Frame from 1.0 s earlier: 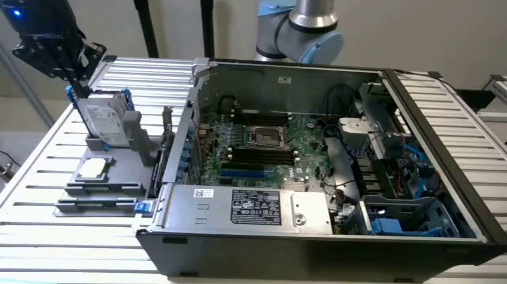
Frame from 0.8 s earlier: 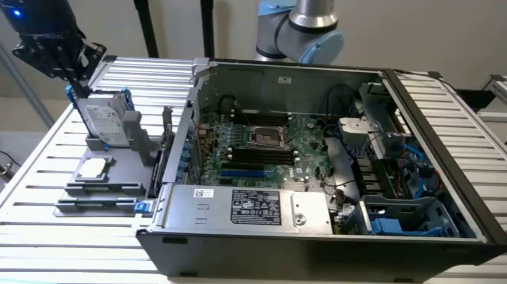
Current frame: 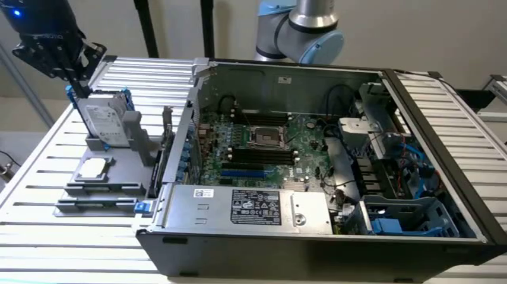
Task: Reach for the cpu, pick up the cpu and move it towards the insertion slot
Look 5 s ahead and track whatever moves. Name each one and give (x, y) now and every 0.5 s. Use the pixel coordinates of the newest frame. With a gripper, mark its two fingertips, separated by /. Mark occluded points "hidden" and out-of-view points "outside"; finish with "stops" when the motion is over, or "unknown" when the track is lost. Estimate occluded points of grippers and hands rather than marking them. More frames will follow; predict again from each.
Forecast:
black two-finger gripper: (81, 96)/(85, 96) (77, 100)/(81, 100) (73, 103)/(77, 103) (69, 106)/(73, 106) (65, 110)/(70, 110) (61, 112)/(65, 112) (58, 113)/(62, 113) (55, 114)/(62, 114) (49, 114)/(68, 114) (44, 114)/(74, 114) (44, 116)/(79, 116)

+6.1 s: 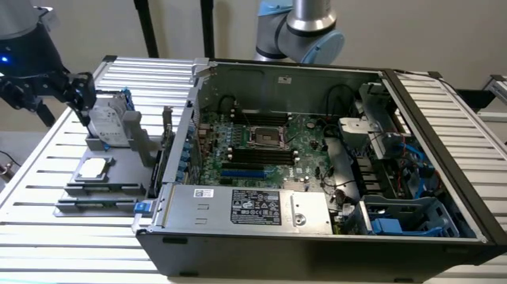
black two-finger gripper: (52, 125)/(85, 124) (53, 129)/(87, 128) (55, 132)/(88, 131) (57, 136)/(90, 135) (59, 140)/(91, 140) (60, 144)/(92, 144) (62, 148)/(93, 148) (63, 152)/(95, 151) (65, 156)/(96, 155) (67, 159)/(98, 158) (69, 161)/(100, 161)

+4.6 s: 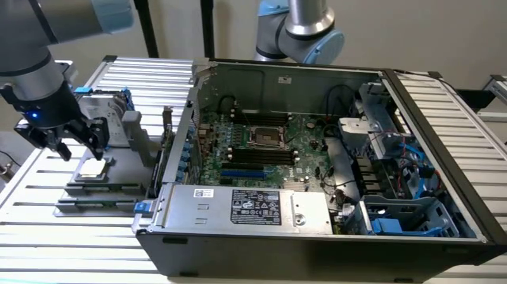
black two-finger gripper: (67, 159)/(98, 159) (69, 162)/(100, 161) (71, 164)/(102, 164) (73, 167)/(104, 166) (74, 168)/(105, 167) stops

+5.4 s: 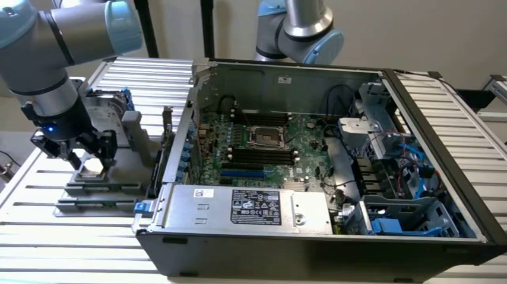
square silver CPU: (93, 168) (93, 168) (93, 168) (93, 168) (93, 168) (93, 167) (91, 166) (90, 164) (86, 157) (82, 151) (78, 144)
black two-finger gripper: (78, 168)/(107, 167) (78, 168)/(107, 167) (78, 168)/(107, 167) (78, 168)/(107, 167) (79, 168)/(107, 167) (83, 169)/(106, 169) (82, 168)/(105, 168) (80, 165)/(103, 165) (76, 159)/(99, 159) (72, 152)/(95, 152) (67, 146)/(91, 146)

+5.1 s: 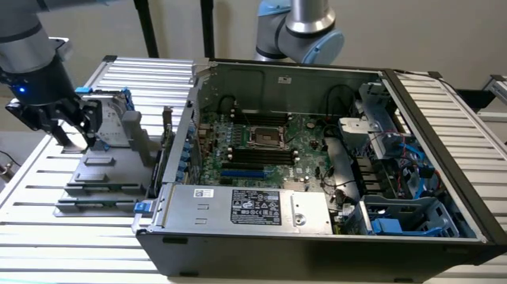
square silver CPU: (77, 143) (75, 135) (81, 127) (89, 118) (97, 110) (107, 103) (120, 98) (134, 95) (149, 95) (163, 94) (178, 94)
black two-finger gripper: (67, 144)/(90, 144) (64, 136)/(90, 136) (69, 128)/(97, 128) (77, 119)/(105, 120) (84, 110)/(113, 110) (94, 102)/(124, 104) (106, 98)/(137, 100) (120, 95)/(151, 97) (134, 95)/(165, 97) (148, 95)/(180, 96) (163, 95)/(194, 96)

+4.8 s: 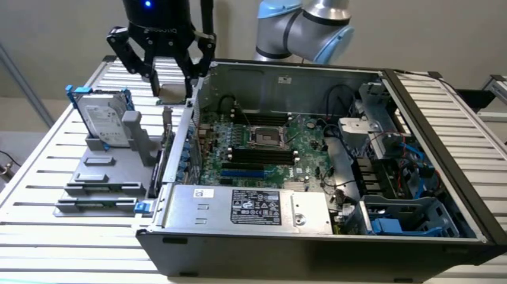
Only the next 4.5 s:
square silver CPU: (172, 94) (186, 94) (201, 94) (216, 94) (230, 95) (242, 93) (253, 90) (261, 87) (265, 83) (269, 81)
black two-finger gripper: (157, 95)/(189, 96) (171, 95)/(203, 96) (186, 95)/(217, 97) (201, 95)/(231, 97) (215, 95)/(245, 97) (228, 94)/(257, 95) (239, 91)/(267, 93) (247, 88)/(274, 89) (252, 84)/(278, 86) (256, 82)/(281, 84)

